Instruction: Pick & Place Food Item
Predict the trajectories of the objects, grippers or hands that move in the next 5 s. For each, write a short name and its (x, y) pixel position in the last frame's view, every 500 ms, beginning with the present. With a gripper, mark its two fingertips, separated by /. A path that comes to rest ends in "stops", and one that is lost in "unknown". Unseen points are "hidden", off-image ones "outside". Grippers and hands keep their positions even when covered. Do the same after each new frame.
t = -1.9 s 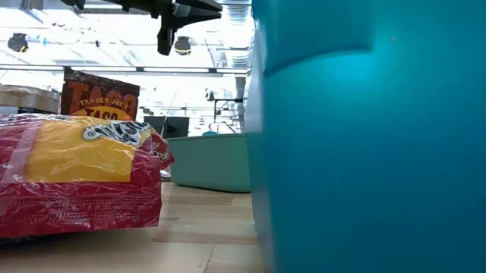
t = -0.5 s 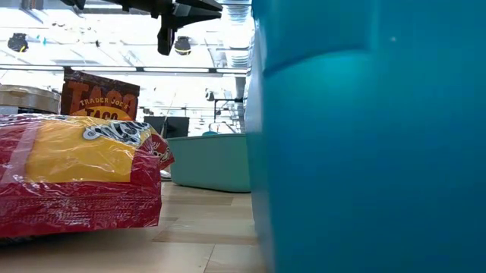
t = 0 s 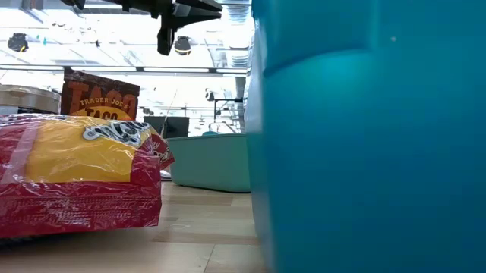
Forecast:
robot's right gripper: (368, 80)/(383, 93) (366, 108)/(381, 119) (370, 134)/(386, 143) (374, 148)/(391, 155) (365, 146)/(381, 152) (368, 147)/(380, 151) (368, 147)/(381, 152) (368, 147)/(381, 152) (368, 144)/(381, 149) (357, 70)/(369, 84) outside/(358, 8)

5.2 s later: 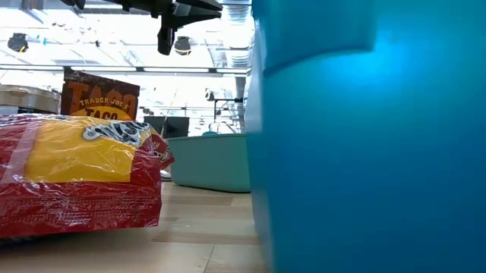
robot's right gripper: outside outside outside outside outside/(457, 55) outside/(466, 104) outside/(484, 132) outside/(479, 132) outside/(463, 131) outside/(458, 135) outside/(453, 135)

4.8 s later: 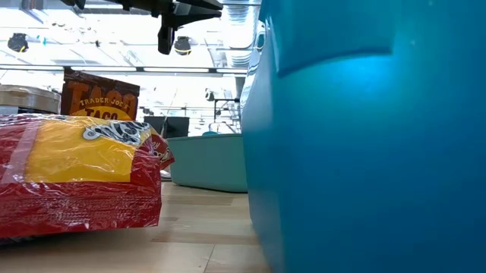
robot's right gripper: outside/(453, 135) outside/(452, 135) outside/(456, 135) outside/(430, 137) (470, 113)/(419, 137) (457, 71)/(407, 107) (397, 33)/(371, 62) (369, 19)/(354, 35) outside/(322, 7) outside/(322, 8) (326, 13)/(320, 37)

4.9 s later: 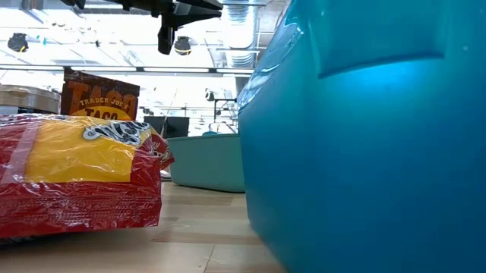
robot's right gripper: (334, 11)/(323, 36) (342, 2)/(347, 25) (385, 8)/(391, 24) (394, 0)/(397, 25) (409, 13)/(407, 36) (454, 39)/(461, 55) (484, 65)/outside outside (483, 94)/outside outside outside

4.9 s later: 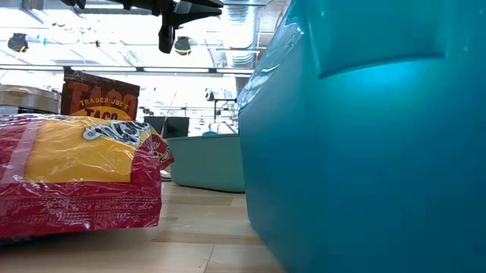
robot's right gripper: outside outside outside outside outside outside outside outside (447, 60)/(457, 79) outside outside

